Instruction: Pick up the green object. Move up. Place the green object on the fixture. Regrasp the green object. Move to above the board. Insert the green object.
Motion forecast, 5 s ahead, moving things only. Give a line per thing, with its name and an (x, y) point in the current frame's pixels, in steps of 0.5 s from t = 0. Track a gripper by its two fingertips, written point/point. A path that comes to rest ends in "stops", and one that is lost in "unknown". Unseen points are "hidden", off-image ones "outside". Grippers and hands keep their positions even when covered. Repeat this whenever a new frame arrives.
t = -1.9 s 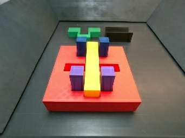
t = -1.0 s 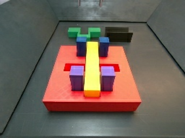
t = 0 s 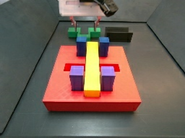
green bridge-shaped block: (84, 34) (84, 34) (84, 34) (84, 34) (84, 34) (84, 34) (84, 34) (85, 29) (85, 26) (94, 18) (106, 13)
gripper: (94, 30)/(76, 31) (93, 36)/(76, 36) (92, 38)/(75, 37) (92, 38)/(75, 37) (87, 38)/(79, 38) (86, 38)/(79, 37) (87, 39)/(79, 38) (89, 36)/(81, 36) (88, 28)/(80, 28) (99, 19)/(90, 20) (111, 12)/(102, 13)

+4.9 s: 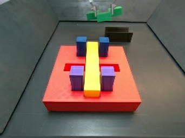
green bridge-shaped block: (104, 14) (113, 9) (114, 16) (116, 23) (120, 26) (115, 29) stops
gripper: (109, 14)/(100, 15) (118, 6)/(109, 7) (121, 7)/(112, 7) (121, 19)/(112, 19) (125, 22)/(117, 22) (129, 23)/(110, 23) (128, 21)/(109, 20) (131, 23)/(112, 21) (140, 21)/(120, 23) (140, 16)/(119, 17) (140, 13)/(120, 13)

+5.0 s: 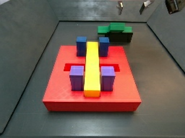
gripper: (140, 13)/(120, 13) (136, 8)/(115, 7) (134, 13)/(114, 13) (128, 17)/(108, 17) (129, 15)/(109, 17) (128, 19)/(109, 21) (127, 25)/(107, 26) (125, 28)/(106, 29) (125, 27)/(107, 29) (124, 28)/(106, 30) (119, 29)/(111, 29)

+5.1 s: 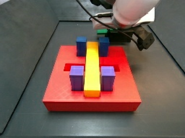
green bridge-shaped block: (115, 29) (116, 29) (116, 28) hidden hidden hidden hidden hidden (97, 4) (98, 20) (91, 36)
gripper: (119, 29)/(111, 29) (120, 28)/(112, 29) (122, 28)/(114, 29) (126, 9)/(117, 10) outside outside outside outside outside (108, 11)/(90, 10) (99, 26)/(82, 27)

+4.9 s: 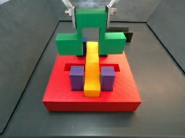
green bridge-shaped block: (91, 35) (93, 40) (93, 43) (93, 47) (92, 48) (92, 51) (93, 52) stops
gripper: (99, 26)/(82, 26) (100, 32)/(84, 33) (94, 38)/(79, 39) (98, 39)/(83, 40) (98, 40)/(84, 42) (97, 44)/(83, 45) (99, 47)/(85, 48) (100, 49)/(85, 49) (100, 50)/(85, 50) (101, 50)/(86, 50) (99, 48)/(85, 48)

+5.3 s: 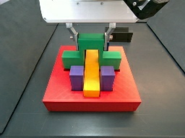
gripper: (98, 48)/(84, 48) (101, 49)/(87, 49) (101, 48)/(87, 49) (100, 49)/(86, 50) (101, 49)/(87, 50) (101, 50)/(87, 50) (101, 51)/(87, 50) (101, 51)/(87, 50) (101, 50)/(87, 50) (100, 49)/(86, 49) (98, 54)/(84, 54)

